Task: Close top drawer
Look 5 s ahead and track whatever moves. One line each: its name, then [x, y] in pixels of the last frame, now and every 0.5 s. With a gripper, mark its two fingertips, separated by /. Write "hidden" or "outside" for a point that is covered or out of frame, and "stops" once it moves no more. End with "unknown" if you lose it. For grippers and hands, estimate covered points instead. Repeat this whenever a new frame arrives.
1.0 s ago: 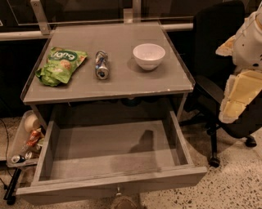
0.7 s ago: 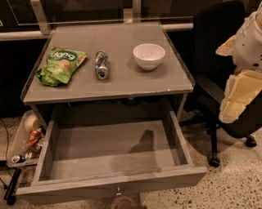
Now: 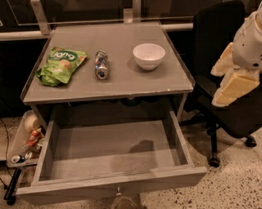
robot gripper: [212, 73]/[214, 104] [212, 84]/[213, 92] [212, 85]/[213, 89] [219, 91]/[220, 96] [224, 113]/[225, 119] [213, 146]/[214, 152] [209, 159]/[211, 165] [196, 177]/[199, 182] [179, 196]/[182, 201] [173, 198]/[176, 202] [167, 191]/[169, 195]

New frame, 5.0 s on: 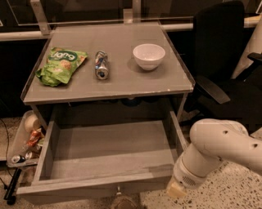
grey wooden top drawer: [113, 147] [113, 143] [113, 138] [113, 135] [112, 129] [112, 125] [112, 121] [112, 120] [111, 116] [111, 112] [111, 108]
robot gripper: [167, 191]/[169, 195] [167, 188]/[169, 192] [165, 183]/[167, 187] [155, 170]/[157, 173] [151, 163]/[154, 166] [152, 160]/[155, 163] [150, 152]/[153, 156] [150, 147]/[153, 150] [150, 144]/[153, 147] [150, 138]/[153, 141] [151, 132]/[154, 136]

